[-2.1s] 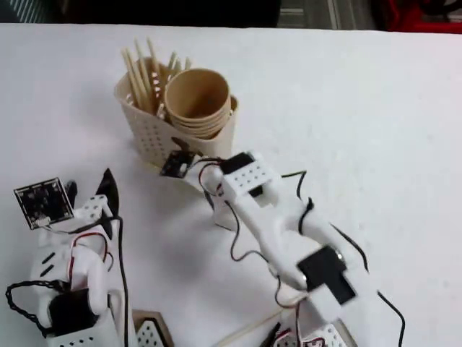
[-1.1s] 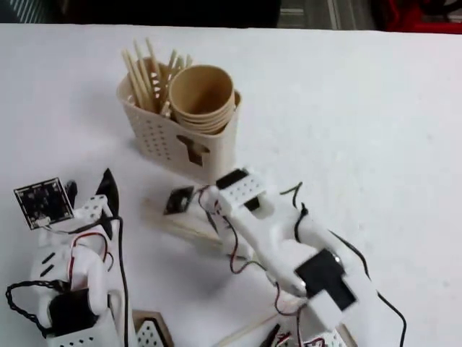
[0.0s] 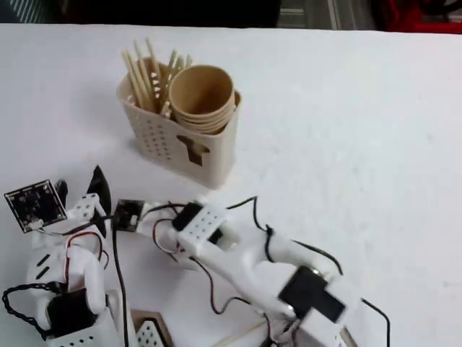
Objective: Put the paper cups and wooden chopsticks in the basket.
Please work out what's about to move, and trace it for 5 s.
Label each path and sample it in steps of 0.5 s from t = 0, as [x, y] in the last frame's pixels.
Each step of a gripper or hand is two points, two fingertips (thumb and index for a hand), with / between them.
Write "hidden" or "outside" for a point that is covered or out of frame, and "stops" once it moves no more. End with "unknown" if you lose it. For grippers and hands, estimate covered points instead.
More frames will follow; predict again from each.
wooden chopstick: [191, 246] [199, 249] [206, 240] [198, 172] [137, 76] [133, 52] [135, 61] [137, 70] [126, 86] [113, 95] [113, 95]
wooden chopstick: [193, 244] [201, 246] [208, 238] [199, 171] [138, 75] [135, 52] [137, 60] [139, 67] [139, 80] [137, 87] [137, 87]
left gripper: [62, 179]/[97, 165] [62, 179]/[97, 165] [62, 179]/[97, 165] [62, 179]/[97, 165] [62, 179]/[97, 165] [62, 179]/[98, 165] [63, 179]/[98, 165] [63, 178]/[99, 164] [88, 174]/[125, 168] [154, 185]/[186, 201] [202, 228]/[221, 257]
right gripper: [181, 247]/[184, 239] [180, 246]/[182, 239] [179, 233]/[182, 227] [173, 163]/[178, 158] [129, 71]/[136, 67] [122, 34]/[134, 28] [144, 39]/[163, 27] [166, 43]/[192, 25] [237, 47]/[257, 34] [336, 57]/[348, 52] [383, 57]/[397, 53]

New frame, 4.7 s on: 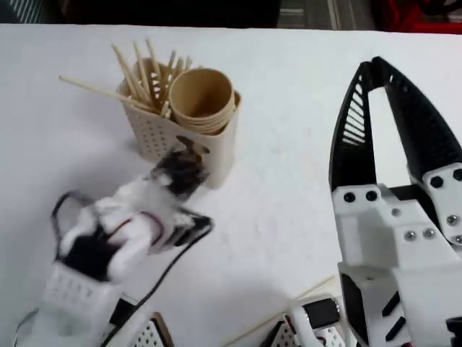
left gripper: [182, 195]/[209, 220] [215, 249]/[228, 282] [244, 275]/[253, 307] [261, 285]/[270, 312] [272, 291]/[279, 317] [273, 294]/[277, 308] [259, 273]/[263, 280] [252, 248]/[255, 254] [227, 226]/[232, 230] [172, 189]/[179, 190] [132, 180]/[139, 179]
right gripper: [364, 63]/[377, 58] [396, 54]/[411, 49] [396, 54]/[411, 49] [396, 54]/[411, 49] [396, 54]/[411, 49] [397, 54]/[412, 49] [398, 54]/[412, 49] [398, 54]/[413, 49] [416, 51]/[430, 48] [421, 51]/[435, 48] [421, 51]/[435, 48]

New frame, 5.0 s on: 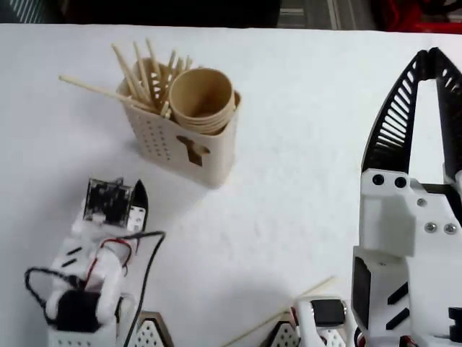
wooden chopstick: [276, 314] [276, 314] [276, 314] [276, 314] [278, 313] [271, 284] [263, 249] [258, 231] [259, 197] [258, 187] [256, 193]
left gripper: [132, 180]/[139, 179] [131, 194]/[138, 195] [125, 211]/[132, 213] [123, 222]/[129, 224] stops
right gripper: [421, 51]/[435, 48] [421, 51]/[436, 48] [425, 50]/[439, 48] [426, 50]/[440, 48] [391, 11]/[406, 10] outside outside outside outside outside [312, 7]/[320, 6]
human hand: outside outside outside outside [235, 344]/[212, 330] [239, 309]/[219, 296] [243, 265]/[227, 254] [238, 250]/[221, 242] [249, 235]/[240, 214] outside outside

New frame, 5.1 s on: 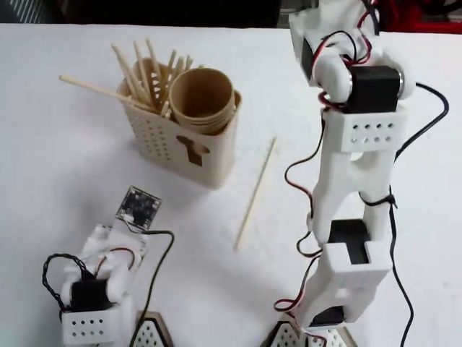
wooden chopstick: [256, 194] [256, 194] [256, 194] [256, 194] [265, 195] [275, 175] [283, 139] [204, 61] [152, 51] [152, 61] [160, 78]
right gripper: [312, 7]/[320, 6] [303, 71]/[316, 69] [271, 135]/[293, 132] [264, 155]/[285, 152] [264, 164]/[277, 163] [271, 141]/[279, 141] [279, 102]/[286, 100] [193, 7]/[202, 3] [143, 18]/[152, 14] [142, 48]/[154, 45] [133, 37]/[161, 32]

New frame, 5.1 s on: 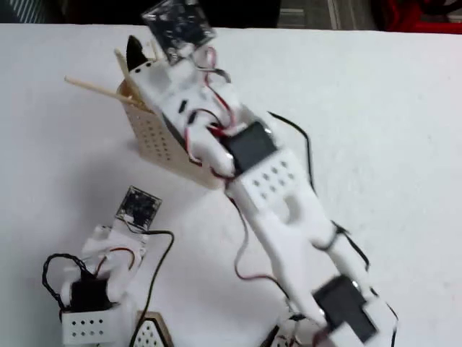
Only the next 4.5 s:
right gripper: [131, 35]/[162, 29] [133, 77]/[142, 72] [176, 127]/[184, 121] [231, 180]/[239, 176] [255, 215]/[262, 213] [259, 219]/[266, 216] [279, 222]/[286, 220] [278, 230]/[285, 229] [277, 239]/[284, 237] [276, 244]/[283, 242]

